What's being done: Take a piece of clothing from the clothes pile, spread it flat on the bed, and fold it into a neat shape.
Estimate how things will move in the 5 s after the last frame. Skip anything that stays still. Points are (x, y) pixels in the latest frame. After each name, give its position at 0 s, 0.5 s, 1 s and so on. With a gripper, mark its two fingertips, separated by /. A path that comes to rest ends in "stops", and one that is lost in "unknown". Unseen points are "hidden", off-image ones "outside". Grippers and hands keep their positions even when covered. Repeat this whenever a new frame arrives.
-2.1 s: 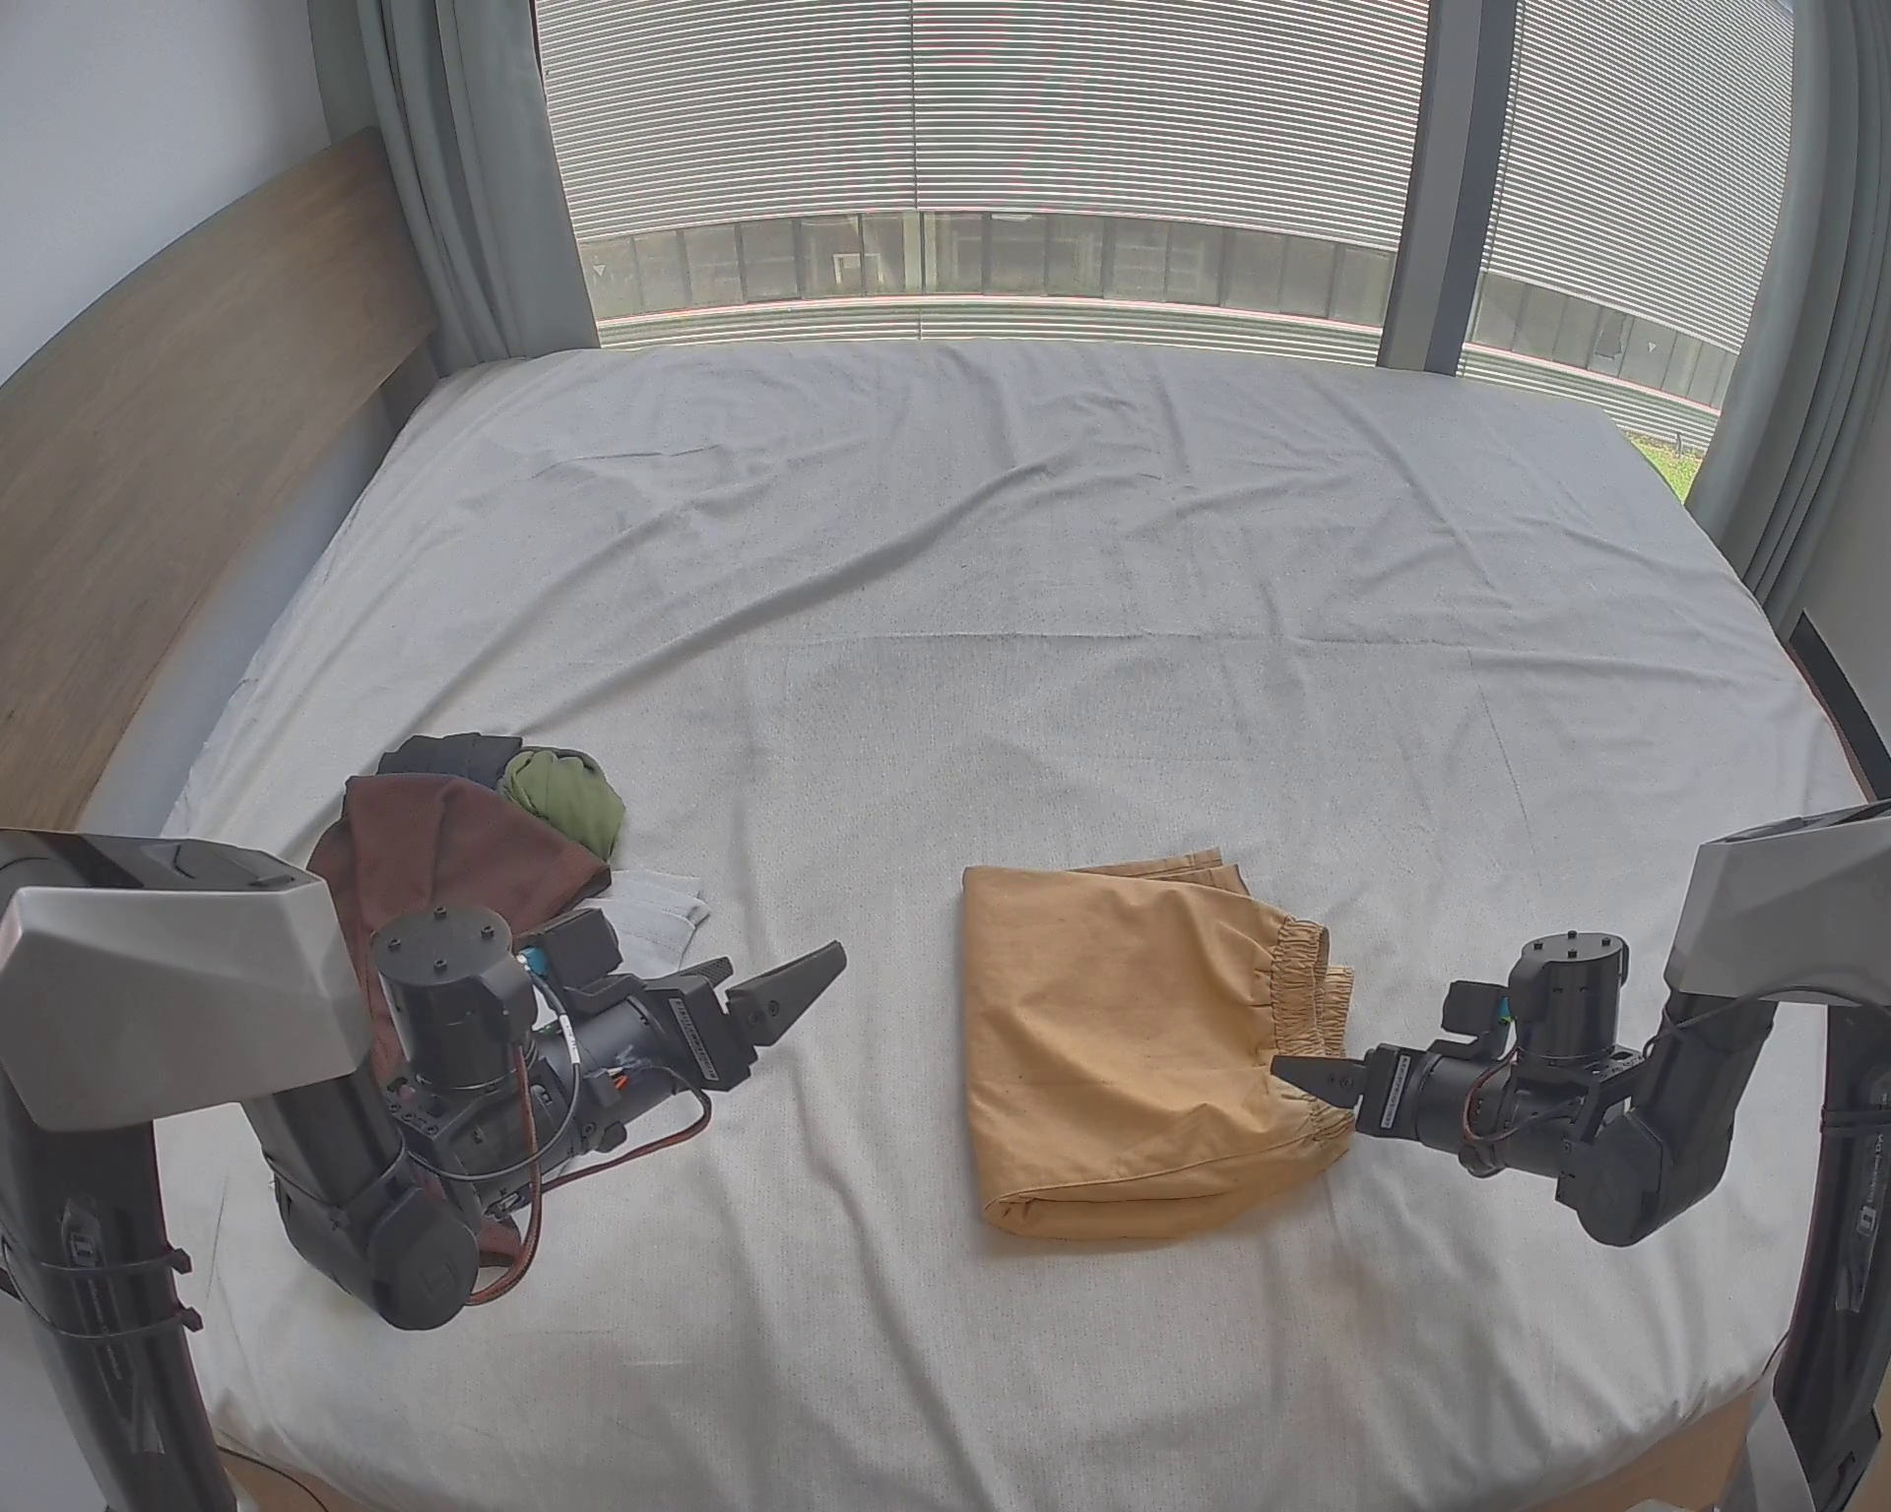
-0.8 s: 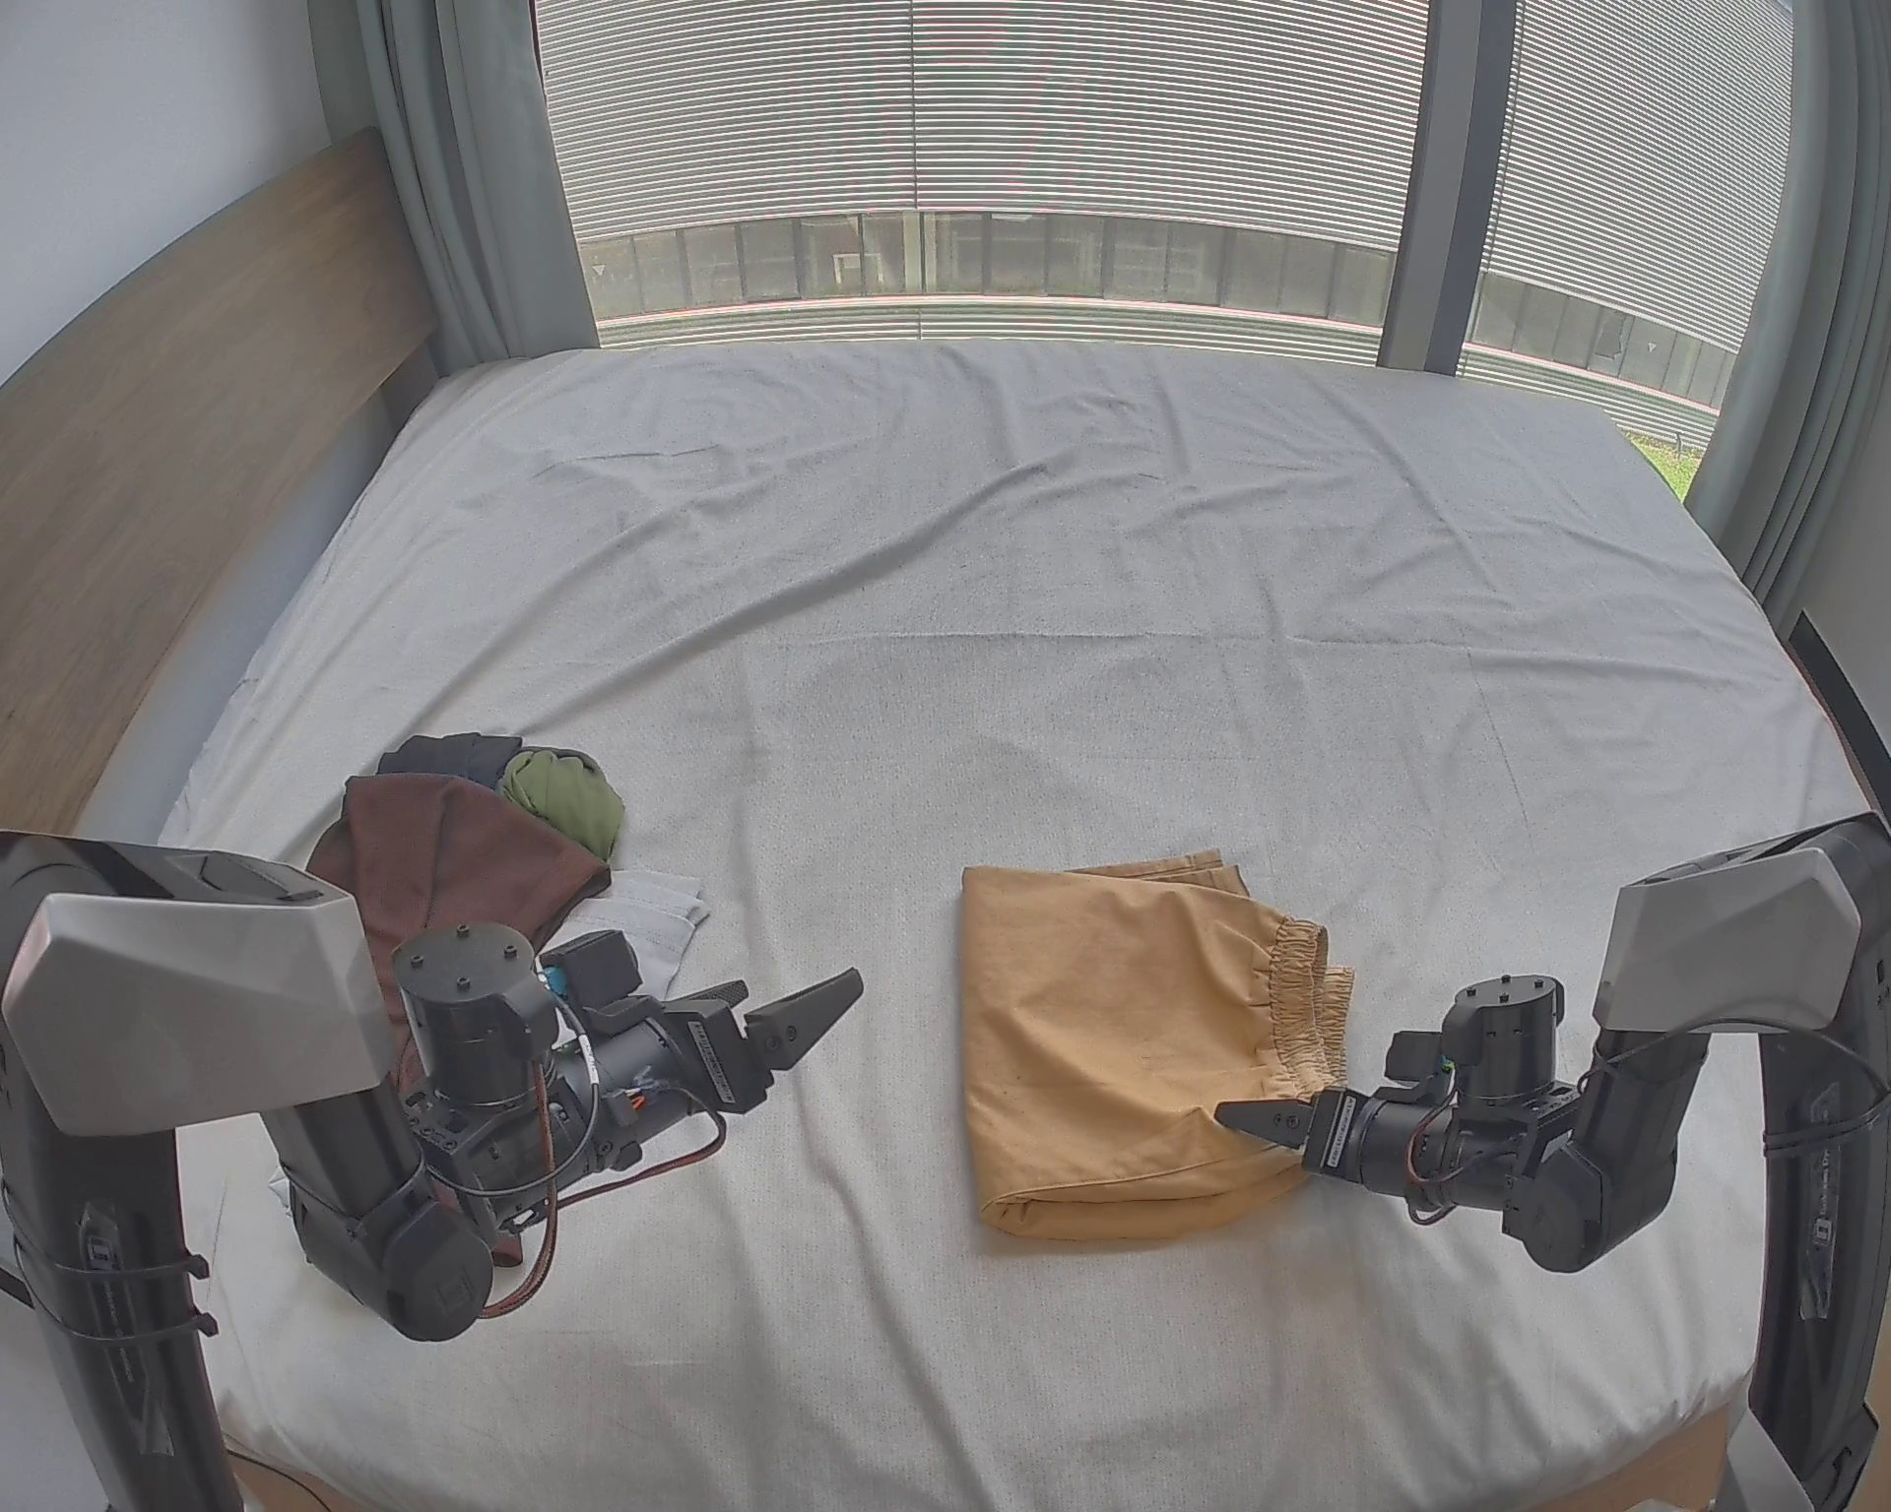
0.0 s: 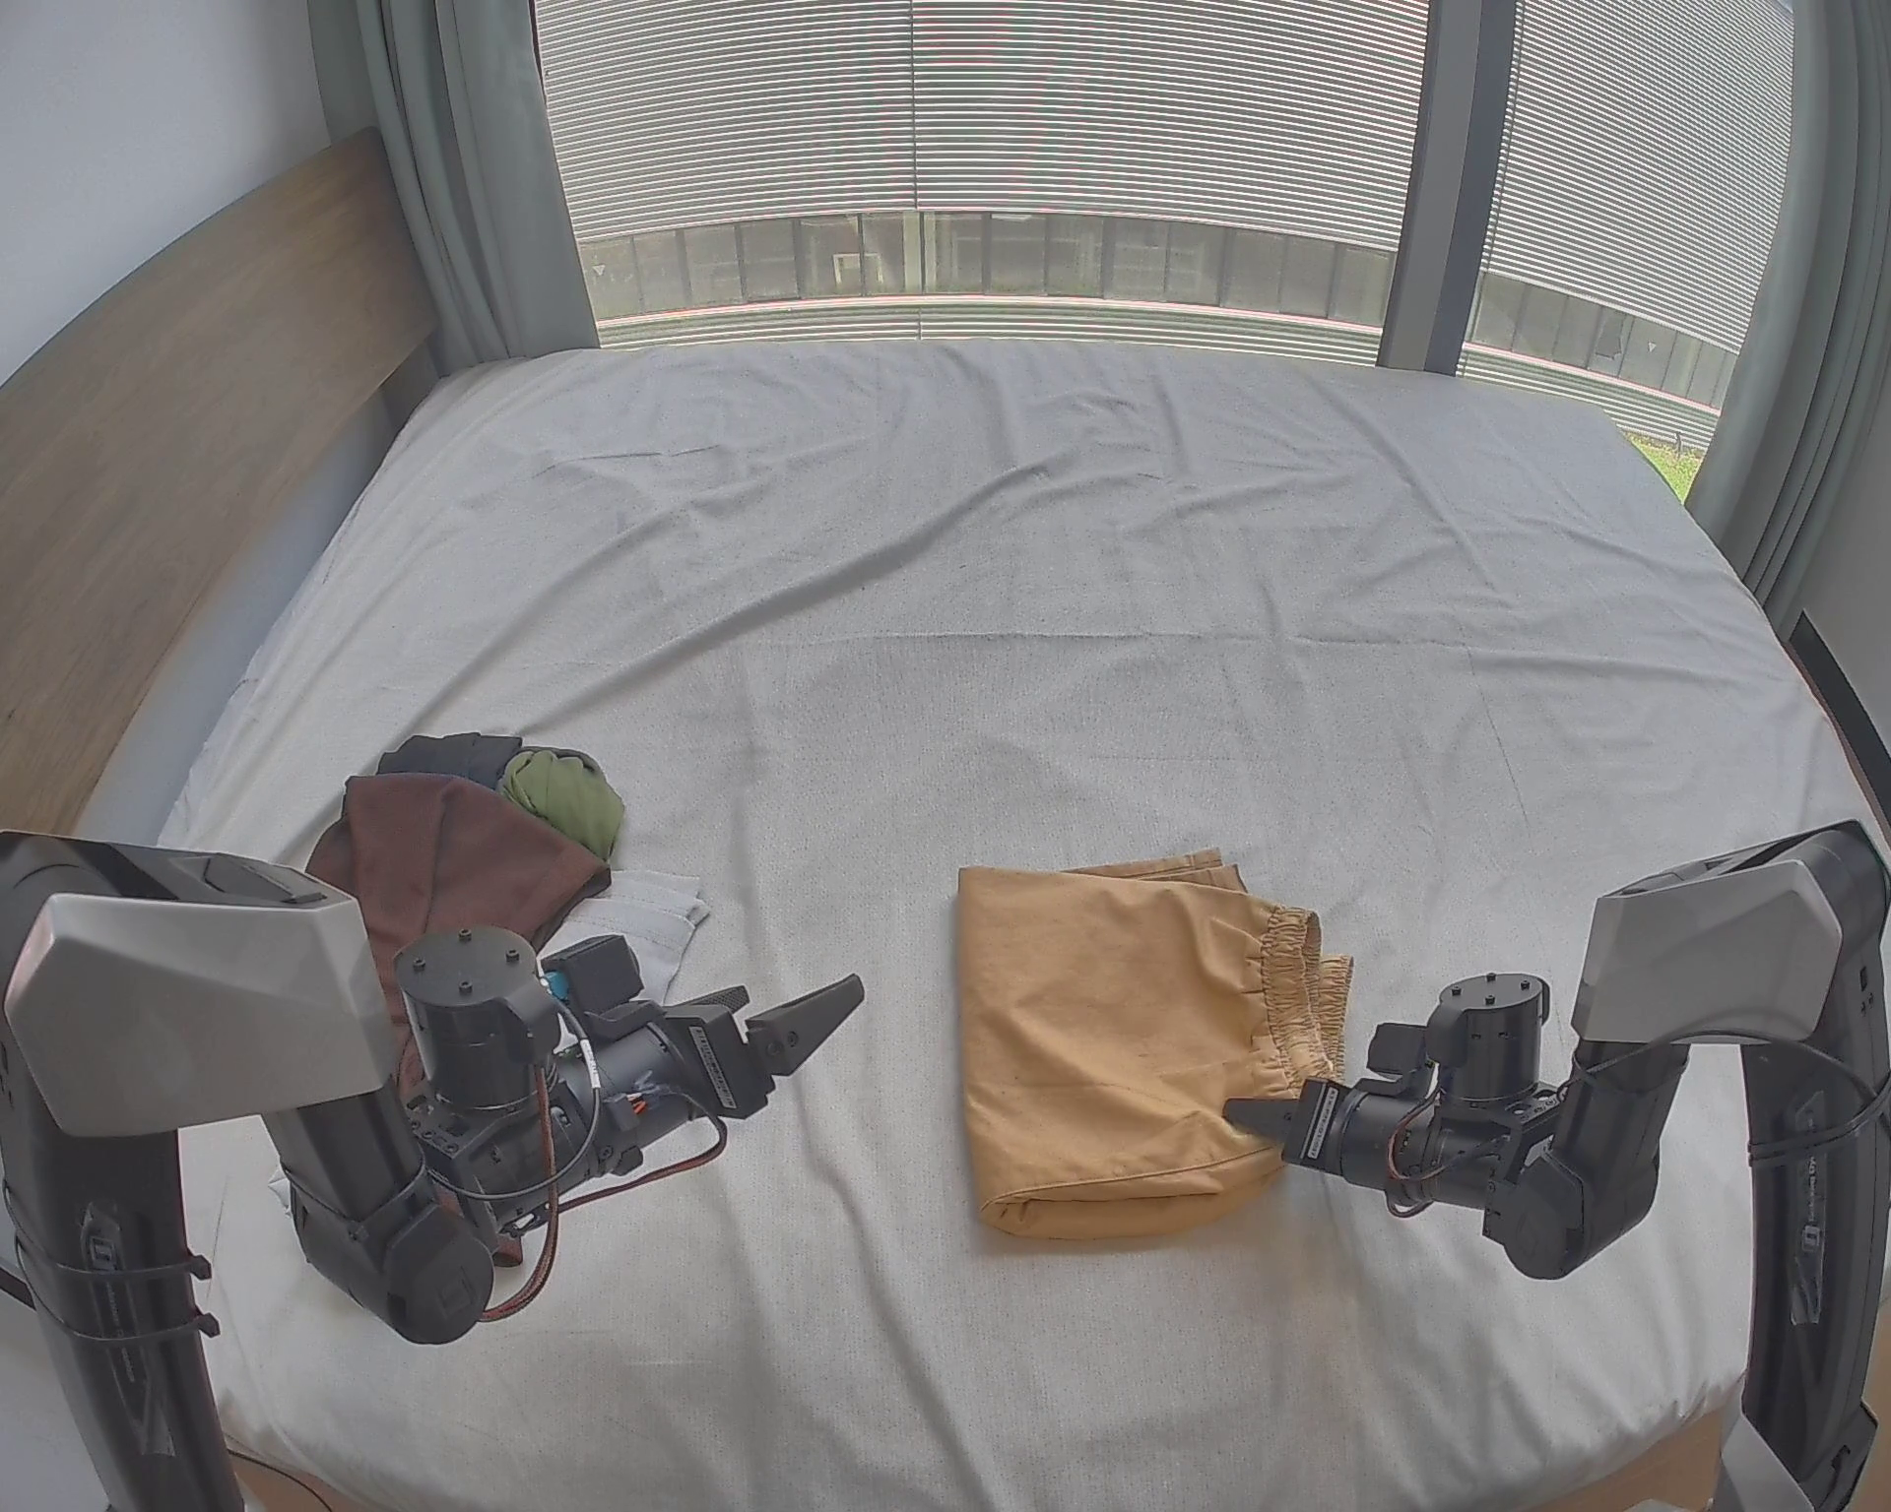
folded tan shorts: (1140, 1045) (1132, 1039) (1111, 1028) (1117, 966) (1100, 879) (1081, 801) (1049, 759) (1018, 716) (997, 717) (993, 783) (996, 840)
robot's left gripper: (743, 990)/(852, 985) (729, 986)/(842, 988) (686, 964)/(798, 966) (675, 967)/(786, 970) (671, 969)/(782, 971) (668, 975)/(778, 977) (667, 979)/(776, 981) (664, 985)/(773, 988) stops
robot's right gripper: (1227, 1099)/(1258, 1109) (1219, 1065)/(1232, 1069) (1175, 1037)/(1189, 1040) (1182, 918)/(1194, 923) (1158, 823)/(1170, 830) (1131, 686)/(1144, 696) (1090, 611)/(1104, 622) (1050, 604)/(1063, 615) (1007, 563)/(1021, 573) (1003, 675)/(1016, 683) (1067, 827)/(1080, 833)

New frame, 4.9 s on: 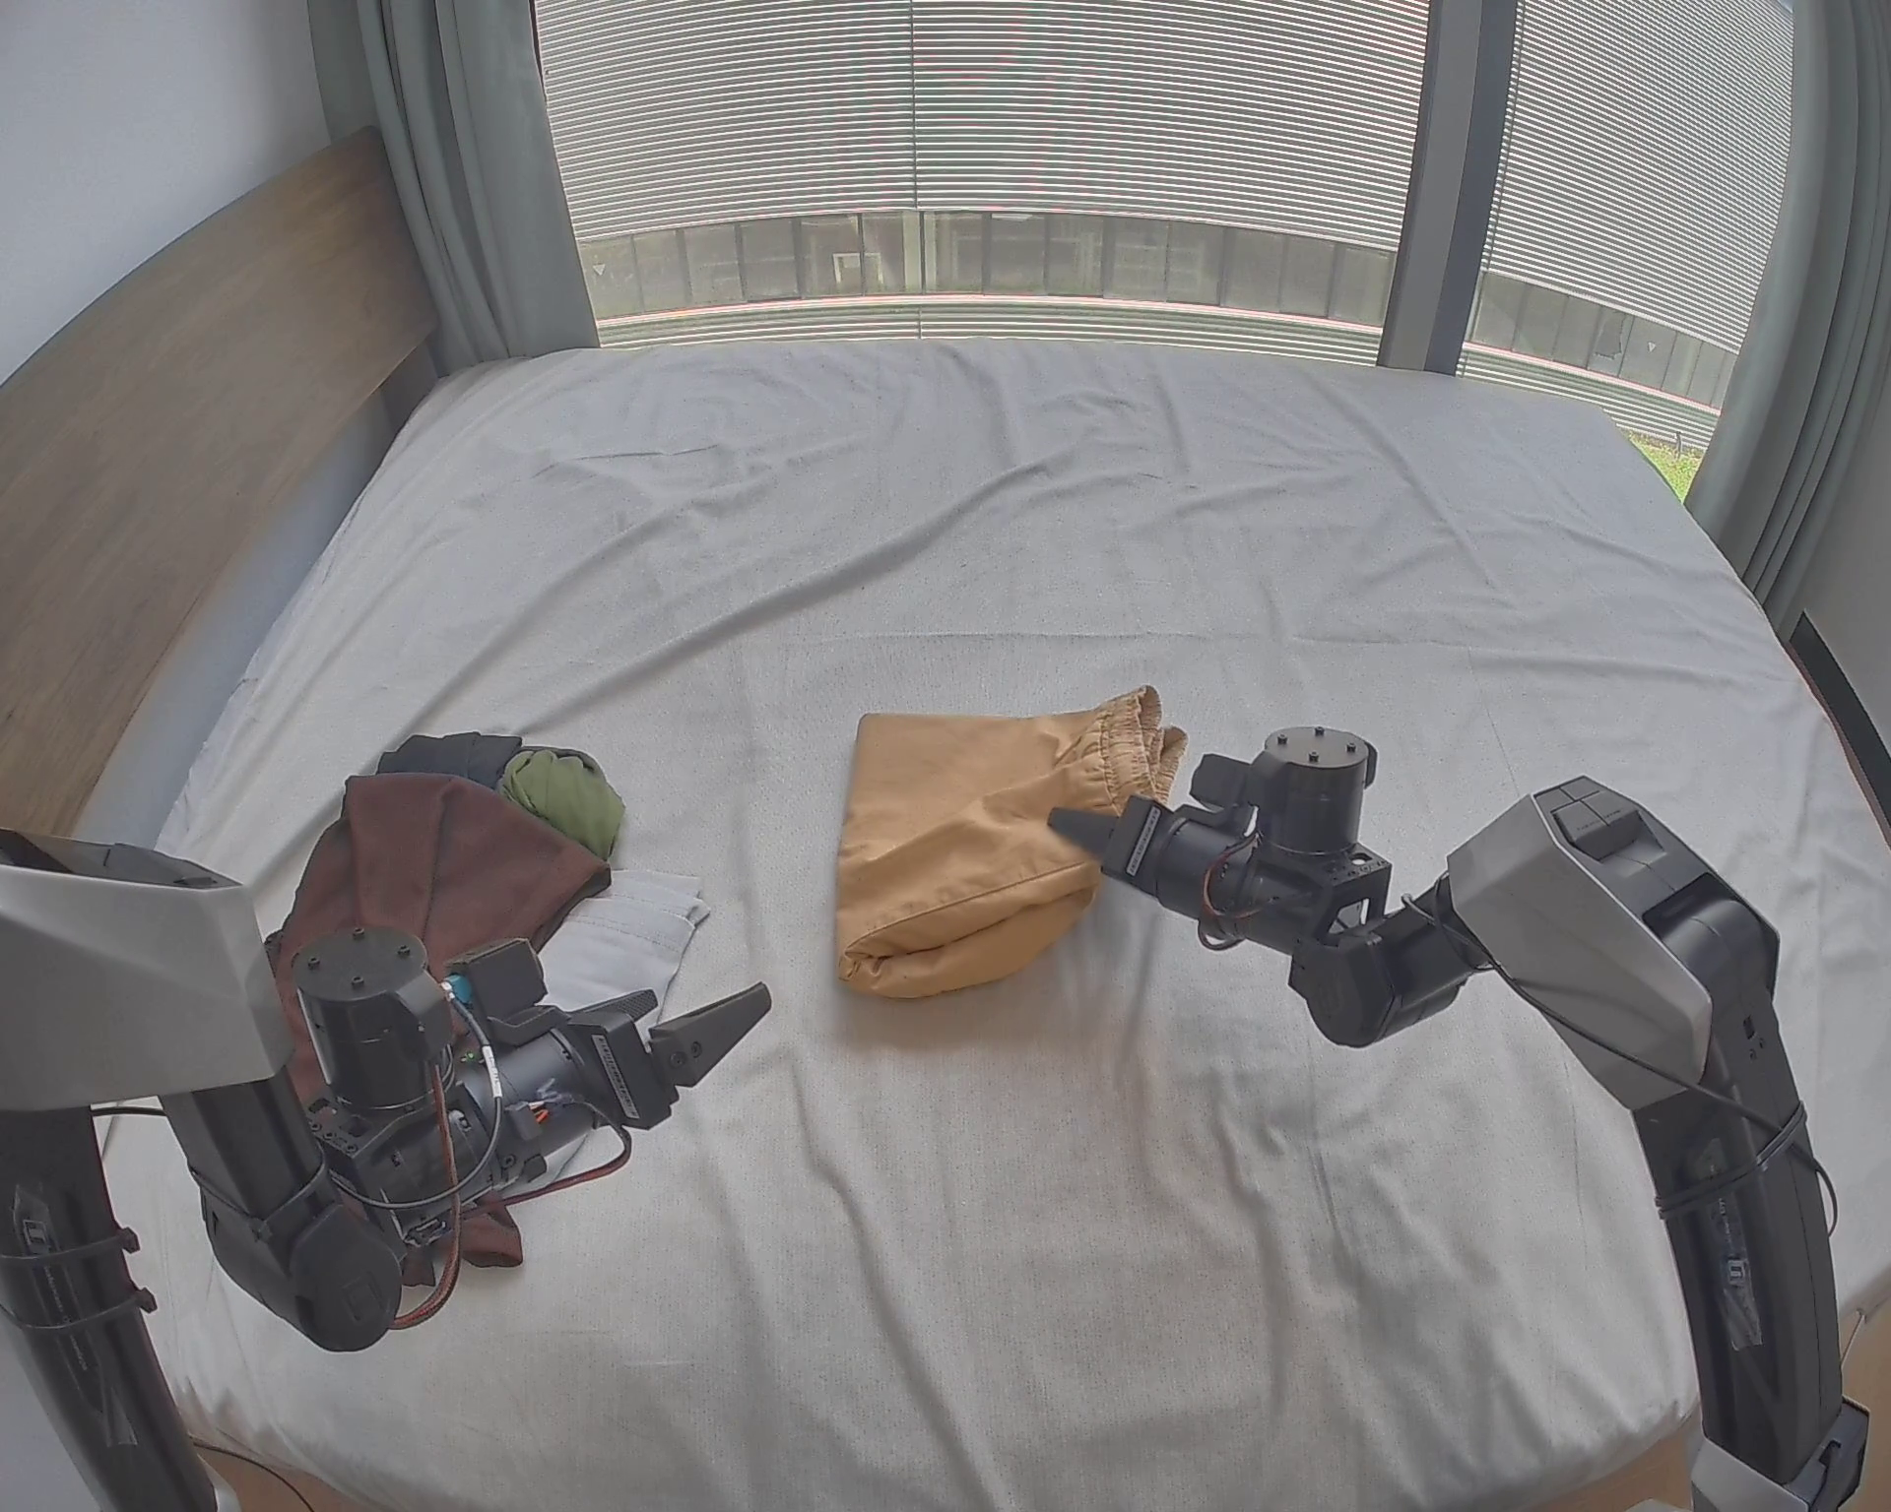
folded tan shorts: (990, 836) (1019, 856) (1031, 874) stops
robot's left gripper: (652, 993)/(761, 993) (653, 991)/(762, 991) (652, 988)/(761, 987) (645, 971)/(751, 967) (638, 951)/(743, 944) (628, 950)/(732, 941) (613, 921)/(715, 915) (474, 912)/(553, 938) (322, 1077)/(371, 1144) (215, 1263)/(258, 1386) (130, 1253)/(232, 1364)
robot's right gripper: (1056, 808)/(1069, 815) (1095, 857)/(1109, 864) (1072, 943)/(1151, 971) (983, 1025)/(1074, 1036) (978, 808)/(1059, 842) (1046, 864)/(1120, 899) (1094, 744)/(1171, 788) (1375, 771)/(1446, 780) (1751, 902)/(1782, 863) (1770, 1261)/(1816, 1153) (1789, 1244)/(1881, 1188)

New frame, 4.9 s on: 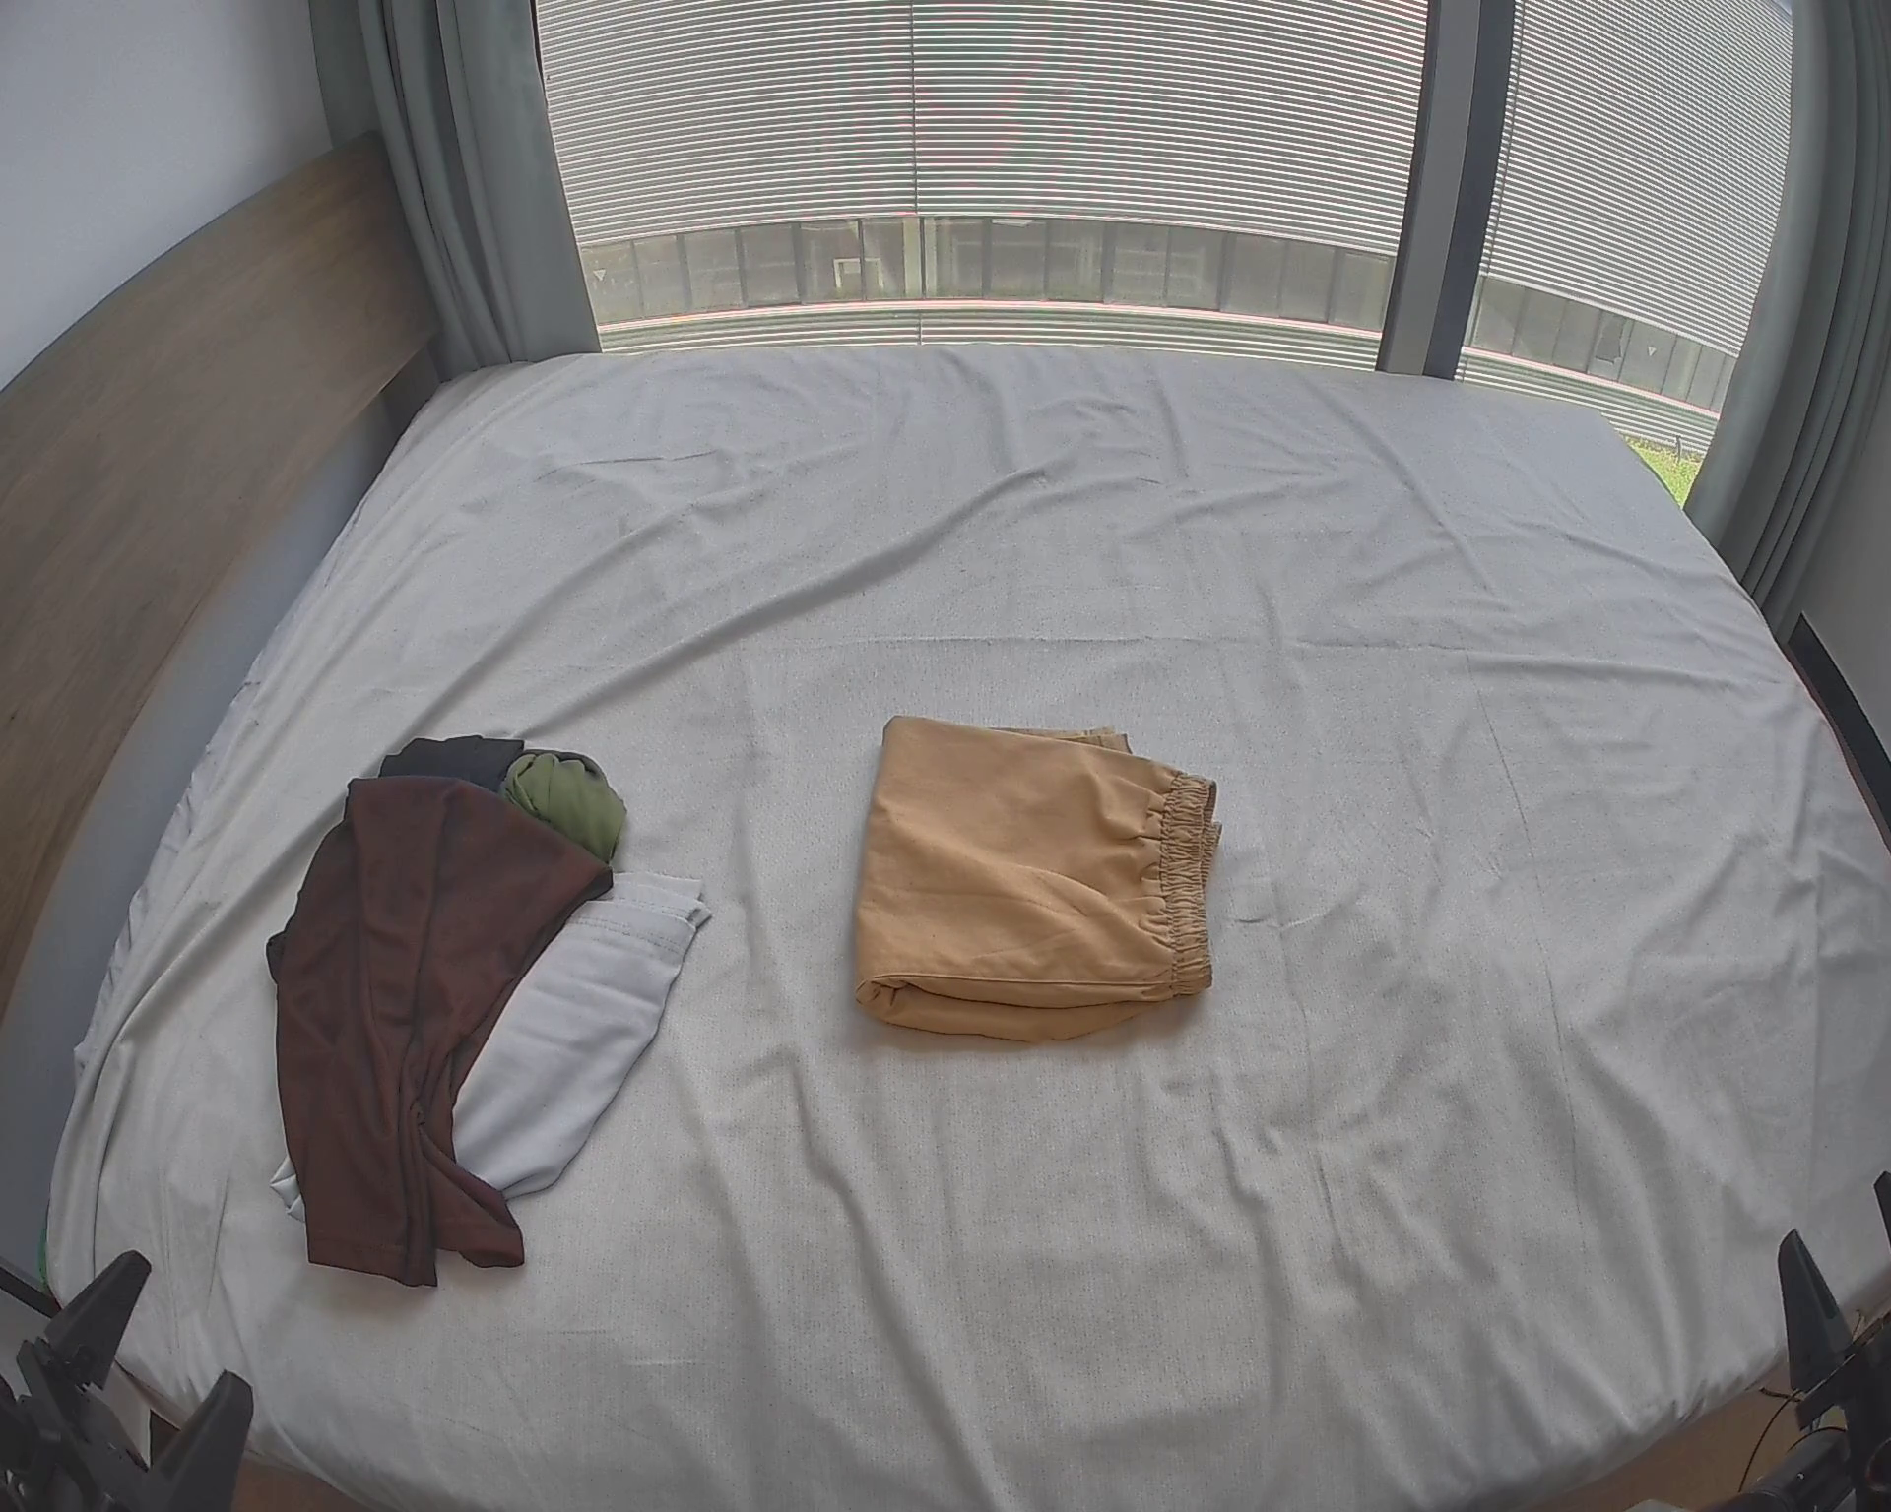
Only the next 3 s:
robot's left gripper: (143, 1258)/(235, 1381) (97, 1255)/(215, 1329) (78, 1263)/(210, 1333) stops
robot's right gripper: (1799, 1224)/(1886, 1170) (1796, 1247)/(1889, 1190) stops

